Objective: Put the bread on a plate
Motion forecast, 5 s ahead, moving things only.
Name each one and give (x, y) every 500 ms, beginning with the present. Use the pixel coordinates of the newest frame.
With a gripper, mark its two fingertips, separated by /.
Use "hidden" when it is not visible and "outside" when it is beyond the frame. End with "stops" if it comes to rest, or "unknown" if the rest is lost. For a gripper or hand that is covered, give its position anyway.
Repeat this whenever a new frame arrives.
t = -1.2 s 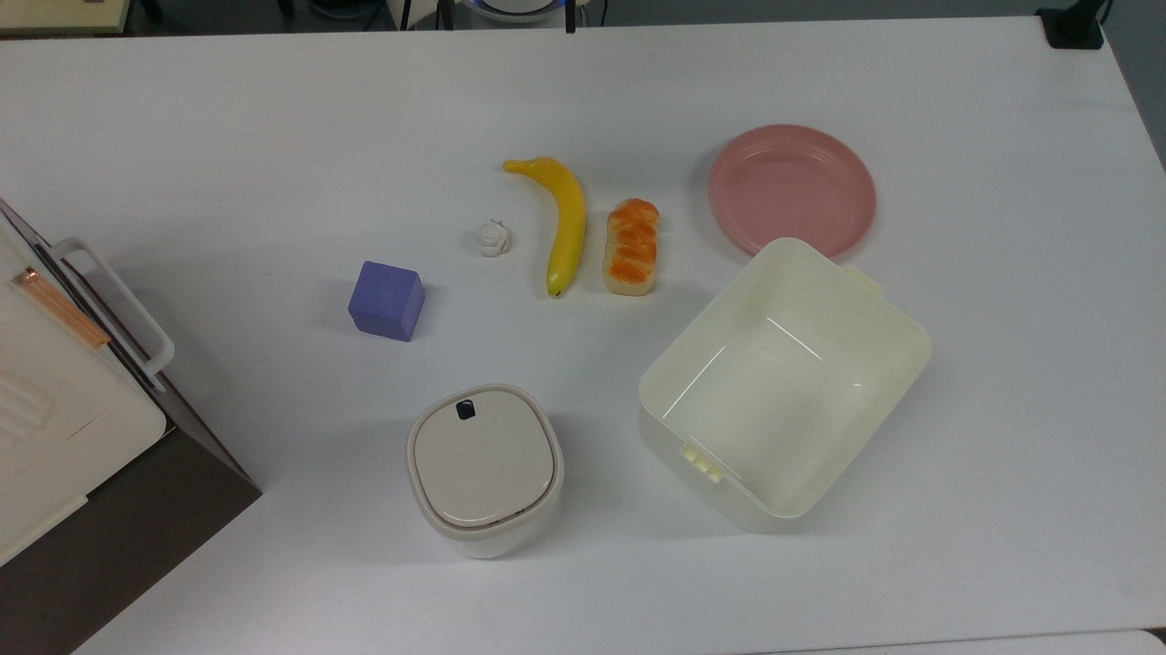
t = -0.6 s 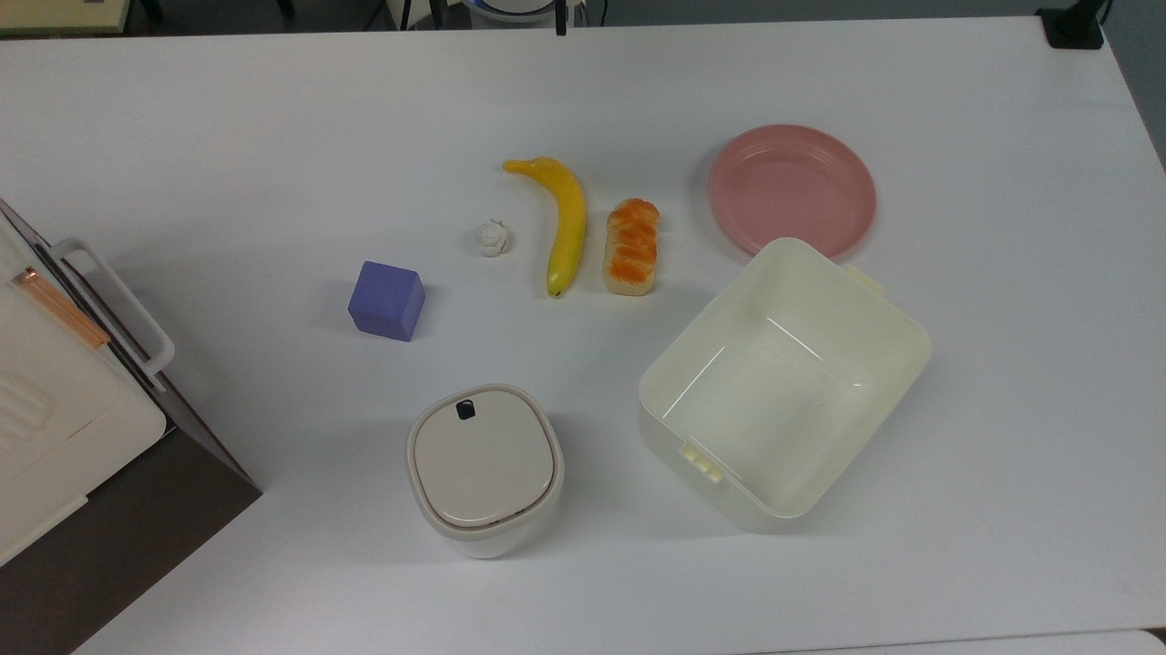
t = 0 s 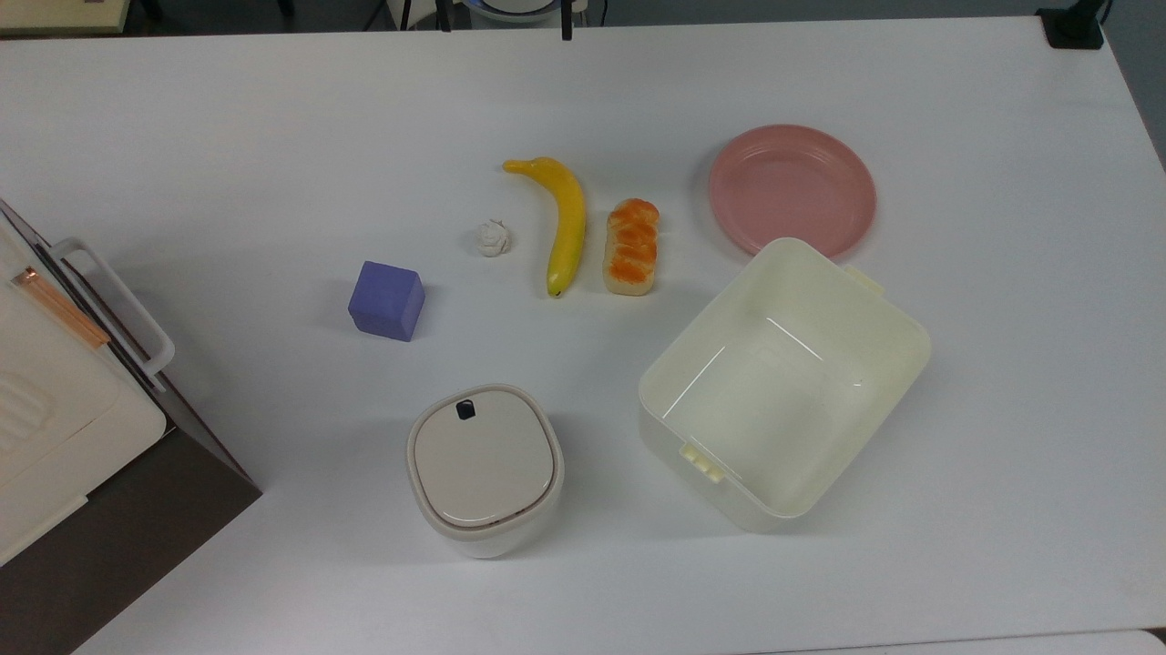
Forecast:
golden bread loaf: (630, 247) (630, 247) (630, 247) (630, 247) (630, 247) (630, 247) (636, 248) (646, 173) (713, 133) (772, 148) (784, 169)
gripper: (451, 24)/(560, 32) (541, 96)/(641, 97) (628, 157)/(711, 158) (639, 208)/(719, 212) (613, 233)/(689, 242) (602, 238)/(677, 249) (616, 250)/(661, 257) (638, 168)/(653, 167) (713, 118)/(723, 116) (782, 150)/(790, 149) (762, 162)/(817, 157)

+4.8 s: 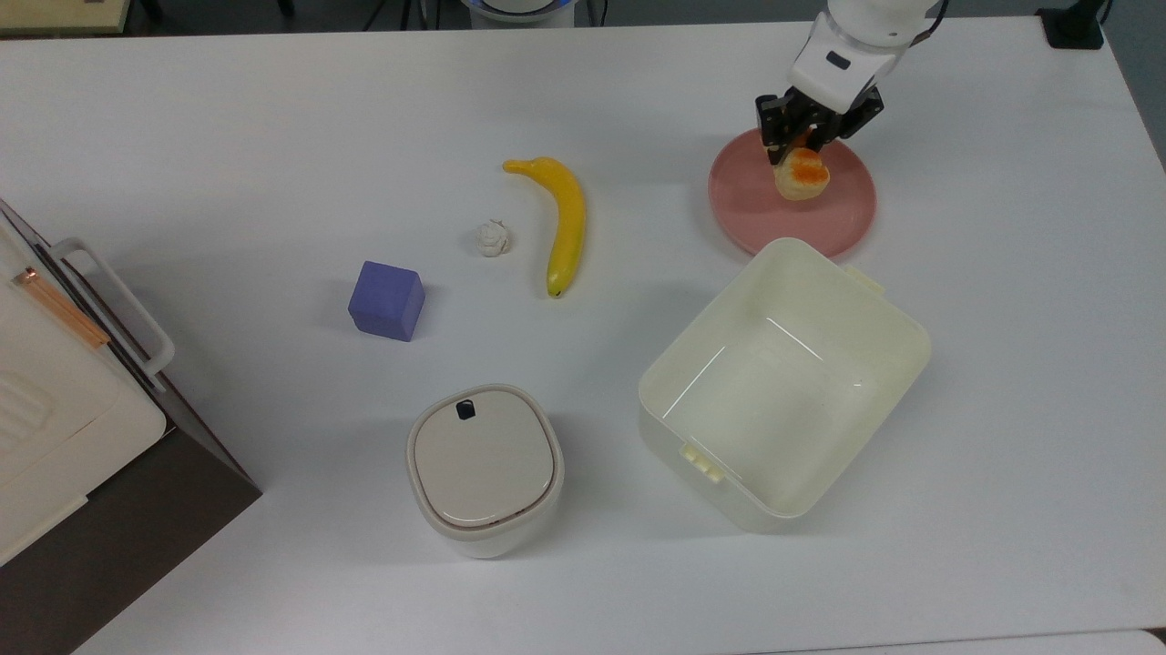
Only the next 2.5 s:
golden bread loaf: (798, 158) (763, 185) (751, 190) stops
gripper: (776, 159)/(806, 156) (739, 151)/(813, 150) (606, 135)/(695, 141) (401, 66)/(508, 82) (346, 24)/(455, 39) (403, 54)/(511, 65)

